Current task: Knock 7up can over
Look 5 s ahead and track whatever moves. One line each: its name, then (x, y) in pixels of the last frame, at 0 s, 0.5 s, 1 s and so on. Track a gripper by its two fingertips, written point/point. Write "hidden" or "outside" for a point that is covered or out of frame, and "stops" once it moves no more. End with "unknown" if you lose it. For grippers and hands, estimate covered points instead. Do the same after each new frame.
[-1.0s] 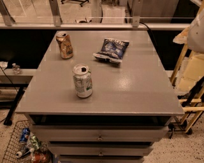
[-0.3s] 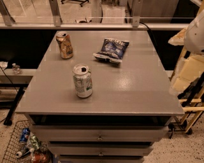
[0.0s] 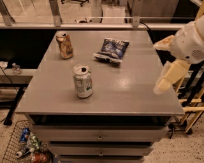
silver 7up can: (83, 81) (83, 81) (83, 81) (83, 81) (83, 81) (83, 81) (83, 81) (82, 81) (78, 80) (80, 70) (81, 68)
robot gripper: (157, 92)/(154, 46) (134, 91)/(132, 46) (127, 91)/(125, 46) (117, 96)/(113, 54) (105, 101)/(104, 60) (94, 103)/(96, 62) (85, 102)/(88, 65) (77, 98)/(81, 69) (70, 91)/(74, 72) (74, 81)/(76, 63) (79, 80)/(77, 61)

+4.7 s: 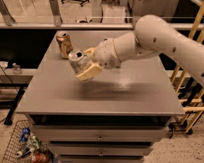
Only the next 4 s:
silver 7up can: (82, 66) (80, 69) (80, 77) (80, 85) (81, 84) (80, 84) stops
robot gripper: (76, 77)/(77, 60) (81, 81)/(77, 62) (84, 89)/(76, 72) (86, 96)/(75, 80) (87, 95)/(76, 80) (91, 97)/(72, 76) (94, 100)/(68, 72) (96, 97)/(70, 69) (103, 90)/(77, 60)

